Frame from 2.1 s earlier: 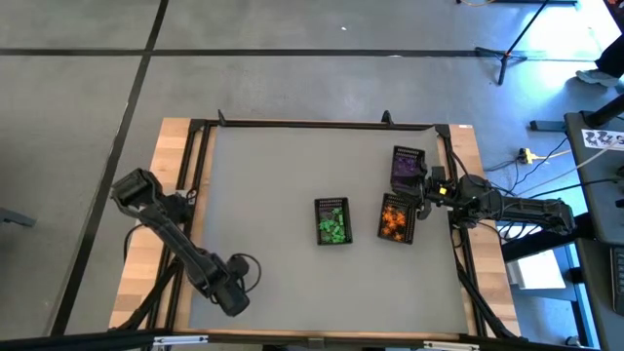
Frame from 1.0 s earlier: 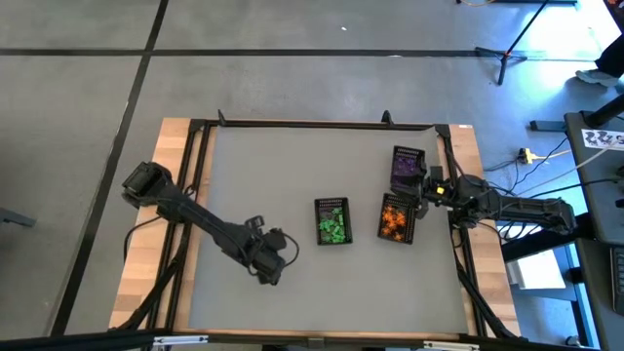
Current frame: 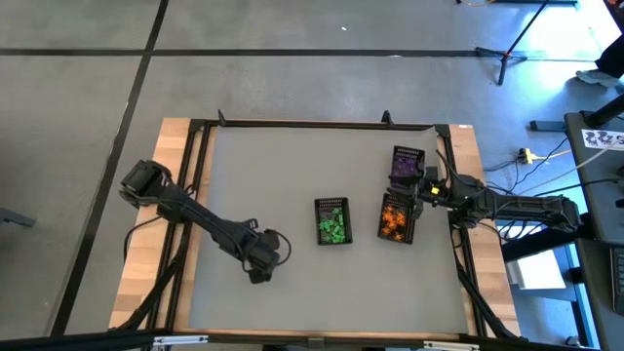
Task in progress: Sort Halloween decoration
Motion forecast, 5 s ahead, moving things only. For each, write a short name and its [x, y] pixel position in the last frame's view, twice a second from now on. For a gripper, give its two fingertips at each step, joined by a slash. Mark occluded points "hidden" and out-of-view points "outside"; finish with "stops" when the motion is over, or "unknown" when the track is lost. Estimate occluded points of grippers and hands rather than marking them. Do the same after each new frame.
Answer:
small purple decoration: hidden hidden hidden hidden hidden [346, 233] [348, 237] [349, 238] [343, 230] [359, 213] [398, 193]
robot's left gripper: [262, 249]/[264, 257] [262, 252]/[263, 255] [271, 250]/[271, 250] [317, 248]/[317, 248] [339, 242]/[339, 242] [347, 234]/[347, 234] [344, 240]/[344, 240] [343, 239]/[343, 239] [342, 237]/[342, 241] [321, 216]/[324, 225] [310, 221]/[313, 228]
robot's right gripper: [387, 189]/[388, 178] [387, 189]/[388, 178] [387, 189]/[388, 178] [388, 195]/[387, 183] [379, 212]/[376, 196] [356, 229]/[353, 213] [336, 252]/[330, 236] [334, 247]/[331, 240] [332, 242]/[332, 241] [348, 204]/[348, 202] [404, 165]/[405, 164]

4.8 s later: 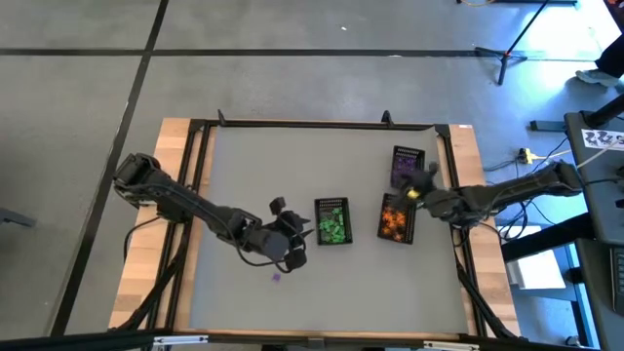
small purple decoration: [393, 203] [405, 177] [405, 172] stops
robot's left gripper: [310, 222]/[313, 230] [311, 219]/[314, 227] [312, 227]/[314, 235] [284, 255]/[285, 263] [276, 271]/[277, 279] [276, 274]/[277, 275] [288, 266]/[288, 266] [304, 256]/[304, 256] [326, 254]/[326, 254] [341, 242]/[341, 242] [341, 235]/[341, 235]
robot's right gripper: [388, 172]/[389, 171] [407, 163]/[411, 161] [388, 180]/[392, 171] [382, 193]/[383, 183] [374, 195]/[375, 185] [372, 195]/[373, 186] [372, 195]/[373, 186] [372, 198]/[372, 188] [369, 206]/[367, 196] [350, 240]/[346, 227] [341, 242]/[338, 230]

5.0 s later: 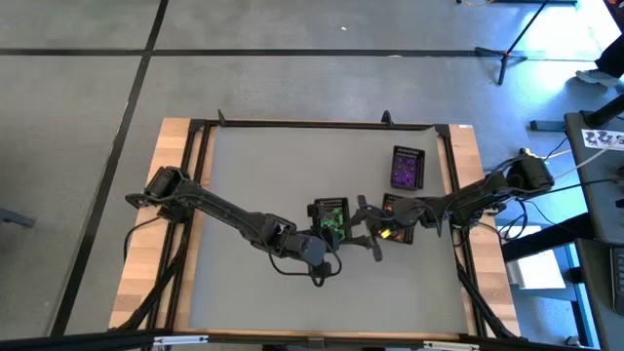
robot's left gripper: [341, 235]/[341, 235] [342, 233]/[342, 233] [342, 234]/[342, 234] [334, 228]/[335, 230] [304, 225]/[305, 229] [278, 209]/[280, 212] [281, 202]/[282, 205] [278, 181]/[281, 190] [250, 164]/[252, 171] [243, 177]/[243, 177] [245, 185]/[245, 185]
robot's right gripper: [341, 242]/[338, 230] [332, 245]/[330, 232] [330, 240]/[329, 236] [333, 237]/[333, 237] [352, 206]/[352, 206] [390, 162]/[393, 161] [385, 162]/[393, 156] [373, 163]/[377, 153] [398, 155]/[401, 146] [414, 170]/[414, 168] [394, 181]/[394, 180]

